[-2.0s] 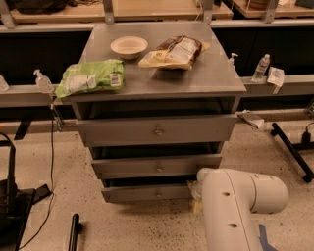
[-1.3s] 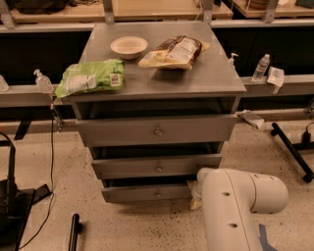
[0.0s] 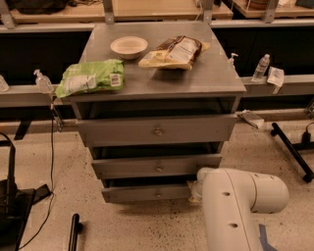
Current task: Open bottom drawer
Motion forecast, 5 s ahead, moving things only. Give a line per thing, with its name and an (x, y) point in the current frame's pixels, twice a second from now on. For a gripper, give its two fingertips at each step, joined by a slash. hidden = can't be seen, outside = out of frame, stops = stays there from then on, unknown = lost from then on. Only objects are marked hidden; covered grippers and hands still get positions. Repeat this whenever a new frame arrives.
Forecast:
robot gripper with yellow fingers: (187, 182)/(189, 200) (187, 182)/(189, 200) (187, 182)/(191, 207) (187, 182)/(198, 216) (186, 181)/(198, 217) (185, 182)/(194, 211) (184, 183)/(191, 206) (184, 183)/(188, 202) (184, 183)/(187, 200) (184, 183)/(187, 200) (184, 183)/(191, 206)

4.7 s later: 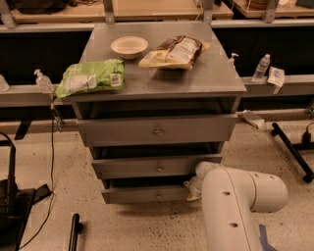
robot gripper with yellow fingers: (184, 183)/(187, 200) (184, 183)/(192, 208) (184, 182)/(197, 213) (184, 180)/(199, 213) (184, 177)/(198, 211) (184, 180)/(199, 213) (183, 182)/(200, 216) (183, 184)/(201, 218) (184, 186)/(202, 221) (186, 188)/(204, 223) (188, 185)/(206, 218)

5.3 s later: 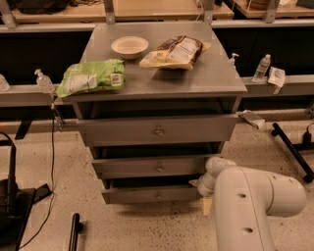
robot gripper with yellow fingers: (189, 182)/(206, 214) (188, 180)/(204, 213) (186, 182)/(201, 217) (186, 184)/(201, 220) (186, 186)/(202, 223) (186, 187)/(201, 224) (184, 189)/(201, 227) (184, 189)/(201, 227) (184, 189)/(201, 227) (184, 189)/(199, 226) (184, 189)/(195, 222)

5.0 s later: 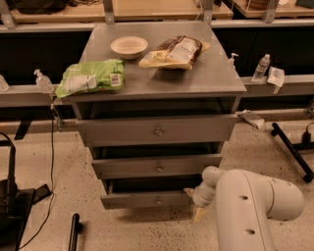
robot gripper with yellow fingers: (184, 189)/(195, 222) (184, 189)/(194, 221) (184, 190)/(189, 215) (184, 190)/(188, 210) (184, 190)/(187, 210) (184, 190)/(191, 216) (184, 191)/(201, 227) (189, 192)/(203, 223) (193, 191)/(202, 214) (196, 192)/(198, 198) (198, 188)/(199, 191)

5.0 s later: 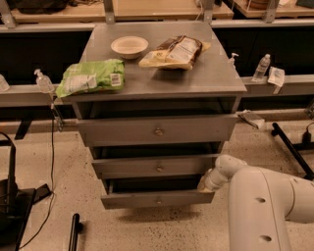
robot gripper with yellow fingers: (198, 188)/(199, 191) (197, 187)/(198, 190) (195, 188)/(195, 191) (195, 188)/(195, 191) (194, 189)/(195, 192) (194, 189)/(195, 192) (194, 189)/(195, 192) (194, 189)/(195, 192) (194, 189)/(195, 192) (194, 189)/(195, 192) (195, 183)/(198, 201)

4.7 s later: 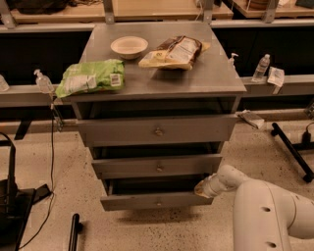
robot gripper with yellow fingers: (194, 189)/(195, 193) (196, 180)/(199, 205) (195, 179)/(198, 207) (193, 182)/(195, 202) (192, 184)/(193, 197) (190, 185)/(191, 191) (188, 187)/(189, 190) (187, 187)/(188, 191) (186, 187)/(187, 191) (186, 188)/(187, 191) (186, 190)/(187, 193)

